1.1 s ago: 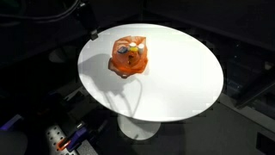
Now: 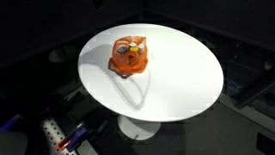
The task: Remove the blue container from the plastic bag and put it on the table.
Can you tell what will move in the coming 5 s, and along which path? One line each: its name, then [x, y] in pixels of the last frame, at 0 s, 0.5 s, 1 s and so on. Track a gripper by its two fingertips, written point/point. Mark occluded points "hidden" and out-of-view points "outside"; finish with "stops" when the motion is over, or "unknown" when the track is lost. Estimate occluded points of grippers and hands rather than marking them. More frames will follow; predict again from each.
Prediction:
gripper: [100, 9]/outside [119, 11]/[103, 2] [127, 27]/[114, 17] [127, 31]/[115, 21] [130, 36]/[118, 27] [127, 41]/[116, 33] [127, 45]/[115, 37] [127, 47]/[115, 39] [128, 51]/[116, 43] [128, 55]/[117, 47] [128, 57]/[117, 48]

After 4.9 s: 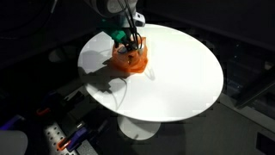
blue rectangular container: [124, 54] [123, 50] [122, 47] [123, 43] [136, 38] [149, 47] [152, 62] [150, 71] [150, 73] [149, 75] [148, 78]
gripper: [128, 57]/[117, 48] [126, 57]/[118, 51] [124, 53]/[119, 49] [124, 43]/[118, 39] [137, 36]/[130, 32] [153, 48]/[147, 42] [154, 64]/[148, 58] [152, 73]/[147, 67] [151, 74]/[145, 69] [151, 74]/[145, 69] [150, 80]/[145, 74]

